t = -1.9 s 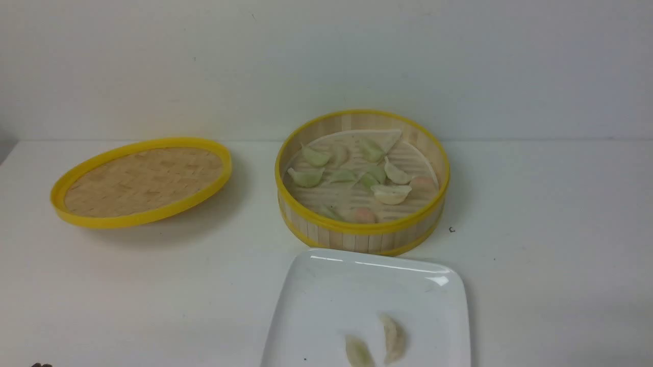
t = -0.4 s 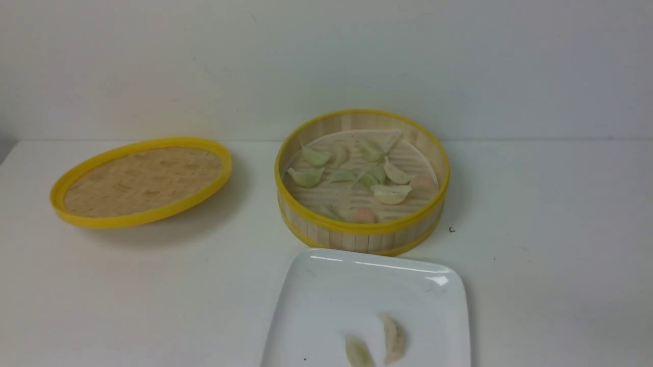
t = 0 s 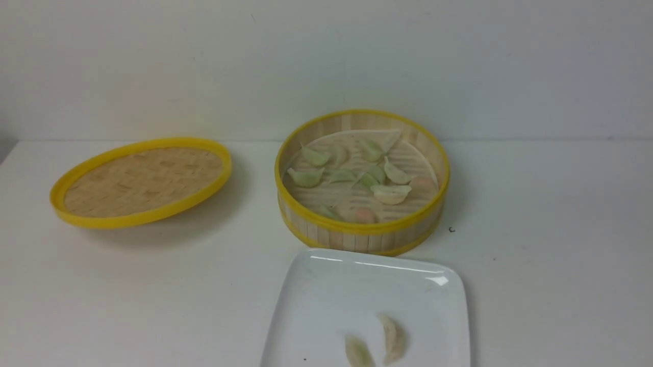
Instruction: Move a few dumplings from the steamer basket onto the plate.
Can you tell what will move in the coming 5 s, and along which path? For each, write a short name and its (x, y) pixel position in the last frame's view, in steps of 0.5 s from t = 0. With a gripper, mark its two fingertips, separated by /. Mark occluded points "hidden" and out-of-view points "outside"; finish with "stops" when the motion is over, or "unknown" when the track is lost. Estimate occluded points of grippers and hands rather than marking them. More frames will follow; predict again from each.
white dumpling: (396, 172) (396, 172) (396, 172) (394, 172) (394, 170) hidden (349, 195) (356, 271) (360, 320) (359, 317) (358, 313)
white dumpling: (391, 194) (391, 194) (392, 193) (395, 190) (397, 189) (397, 189) (397, 189) hidden hidden hidden (398, 146)
robot's left gripper: outside (84, 338)/(84, 338) (45, 361)/(45, 361) outside outside outside outside outside stops
robot's right gripper: outside (522, 134)/(523, 134) (407, 156)/(409, 155) (379, 168)/(401, 156) (402, 159)/(417, 149) (397, 161)/(409, 155) (401, 78)/(416, 74) (350, 314)/(363, 303) (365, 192)/(395, 169) (378, 194)/(403, 175) (398, 134)/(410, 127)

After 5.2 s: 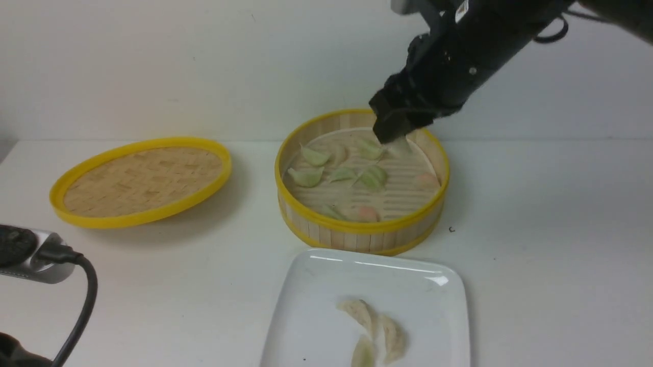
white dumpling: (398, 146) (392, 217) (386, 288) (385, 302) stops
robot's left gripper: outside outside outside (62, 355)/(62, 355) (10, 323)/(10, 323) outside outside (46, 364)/(46, 364) outside stops
robot's right gripper: (383, 139)/(395, 134) (375, 291)/(396, 281) (462, 148)/(464, 147) outside outside outside outside outside outside outside outside

